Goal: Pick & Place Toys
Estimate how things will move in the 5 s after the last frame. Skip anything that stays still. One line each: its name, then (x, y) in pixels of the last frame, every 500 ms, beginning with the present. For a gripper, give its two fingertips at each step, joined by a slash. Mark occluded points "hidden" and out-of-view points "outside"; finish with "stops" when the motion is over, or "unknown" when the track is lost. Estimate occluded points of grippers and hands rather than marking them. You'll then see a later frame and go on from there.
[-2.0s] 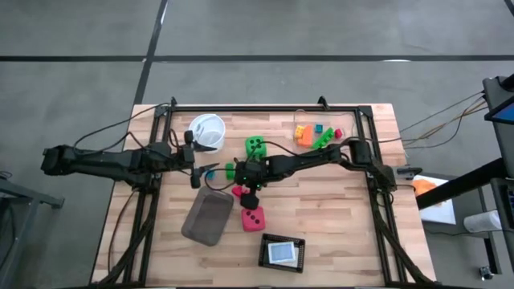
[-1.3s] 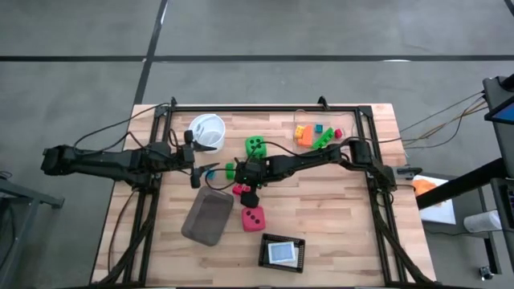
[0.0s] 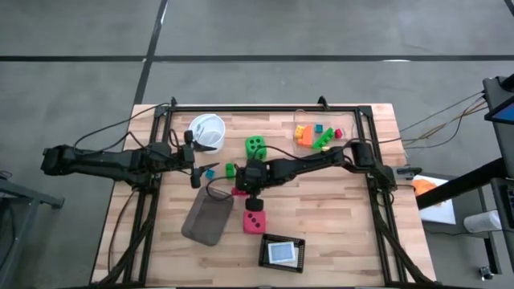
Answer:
red toy brick: (239, 191) (241, 189) (241, 189) (240, 189) (242, 188) (244, 188) hidden (251, 190) (288, 152) (313, 126) (315, 127)
robot's right gripper: (245, 188)/(245, 188) (248, 186)/(248, 186) (248, 187)/(248, 185) (248, 191)/(249, 181) (248, 191)/(249, 182) (249, 180)/(249, 180) (240, 186)/(240, 186) (252, 197)/(251, 197) (295, 148)/(295, 148) (318, 128)/(318, 128) (318, 131)/(318, 131)

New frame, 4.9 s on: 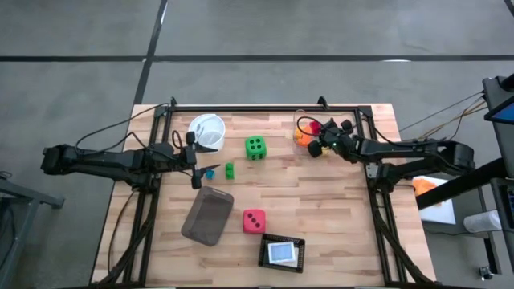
red toy brick: (315, 127) (313, 130) (313, 133) (314, 135) stops
white cup with a face: (207, 133) (207, 133) (207, 133) (207, 133) (207, 133) (207, 133) (207, 133) (208, 132) (212, 128) (223, 124) (238, 123)
robot's left gripper: (218, 151)/(220, 165) (218, 151)/(220, 165) (218, 151)/(220, 165) (223, 158)/(226, 170) (227, 157)/(233, 167) (230, 160)/(237, 169) (224, 161)/(232, 169) (225, 159)/(234, 166) (225, 164)/(233, 171) (225, 164)/(233, 172) (221, 166)/(229, 174)
robot's right gripper: (318, 130)/(318, 130) (315, 132)/(316, 131) (305, 132)/(313, 126) (284, 154)/(288, 141) (276, 168)/(279, 154) (276, 172)/(279, 157) stops

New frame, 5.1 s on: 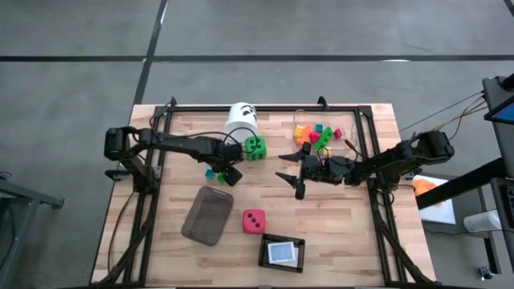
short green toy brick: (222, 177) (221, 177) (221, 176) (240, 163) (246, 165) (248, 166) (252, 164) (255, 165) (256, 169) (259, 171) (269, 165)
white cup with a face: (241, 124) (234, 124) (223, 123) (229, 124) (235, 124) (230, 124) stops
robot's left gripper: (221, 166)/(229, 174) (224, 169)/(227, 172) (226, 168)/(228, 171) (240, 158)/(241, 163) (244, 162)/(244, 168) (247, 164)/(247, 170) (250, 160)/(251, 166) (254, 163)/(255, 169) (255, 164)/(255, 170) (247, 158)/(247, 173) (223, 160)/(223, 175)
robot's right gripper: (276, 172)/(279, 158) (276, 173)/(279, 158) (276, 173)/(279, 158) (270, 181)/(271, 166) (266, 172)/(266, 157) (255, 172)/(253, 157) (255, 177)/(252, 161) (253, 177)/(250, 162) (252, 174)/(250, 167) (254, 178)/(252, 172) (263, 172)/(263, 166)

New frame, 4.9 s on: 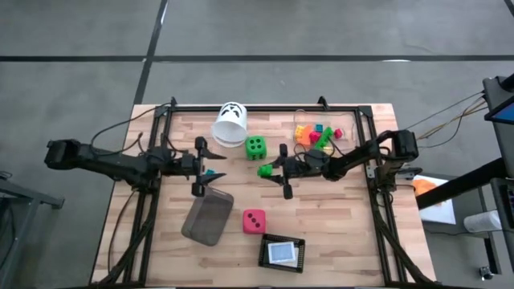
short green toy brick: (265, 170) (284, 142) (310, 125) (308, 125) (306, 125) stops
robot's left gripper: (226, 159)/(226, 174) (221, 162)/(220, 177) (221, 162)/(221, 176) (221, 161)/(221, 176) (221, 161)/(221, 175) (222, 160)/(223, 174) (213, 151)/(219, 161) (205, 158)/(213, 167) (203, 161)/(211, 168) (203, 165)/(211, 172) (202, 160)/(209, 167)
robot's right gripper: (260, 175)/(260, 169) (278, 146)/(281, 141) (306, 129)/(311, 126) (310, 132)/(314, 128) (304, 133)/(318, 123) (286, 139)/(296, 126) (275, 159)/(282, 142) (274, 165)/(280, 148) stops

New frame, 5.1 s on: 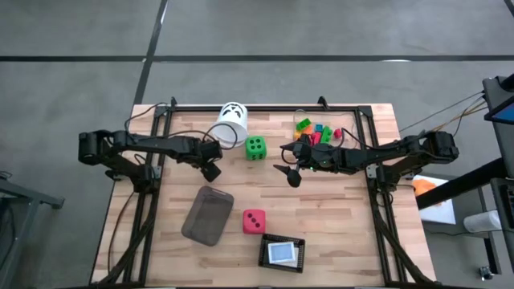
blue cube: hidden hidden hidden hidden hidden hidden (217, 156) (220, 163) (239, 165) (273, 158) (305, 138)
robot's left gripper: (202, 159)/(208, 166) (202, 158)/(207, 162) (203, 157)/(212, 166) (201, 158)/(211, 168) (203, 161)/(208, 166) (204, 160)/(208, 164) (217, 153)/(220, 158) (223, 165)/(223, 173) (236, 163)/(237, 171) (280, 153)/(281, 160) (307, 137)/(309, 143)
robot's right gripper: (274, 165)/(280, 149) (274, 165)/(280, 149) (274, 165)/(280, 149) (274, 165)/(280, 149) (274, 165)/(280, 149) (274, 165)/(280, 148) (263, 172)/(267, 153) (255, 179)/(255, 159) (267, 189)/(266, 165) (307, 183)/(307, 159) (316, 181)/(316, 157)

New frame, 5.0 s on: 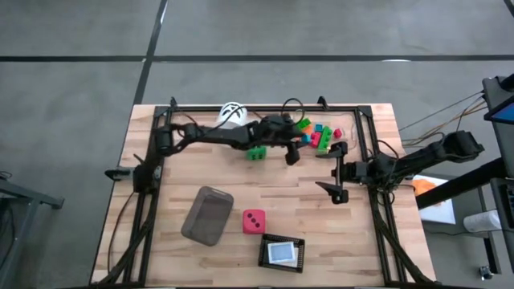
blue cube: (305, 138) (307, 133) (303, 133) (303, 134) (302, 136) (299, 139) (295, 141) (296, 141) (295, 143) stops
robot's left gripper: (307, 137)/(309, 143) (306, 130)/(308, 136) (302, 128)/(306, 138) (300, 121)/(307, 136) (299, 124)/(305, 140) (296, 126)/(302, 143) (293, 127)/(298, 145) (294, 126)/(300, 144) (294, 127)/(300, 144) (289, 132)/(291, 153) (240, 143)/(241, 164)
robot's right gripper: (316, 181)/(316, 157) (312, 182)/(313, 158) (312, 182)/(312, 158) (311, 182)/(311, 159) (309, 179)/(311, 156) (306, 172)/(310, 150) (306, 172)/(310, 150) (306, 172)/(310, 150) (306, 172)/(310, 150) (305, 172)/(310, 150) (296, 177)/(300, 155)

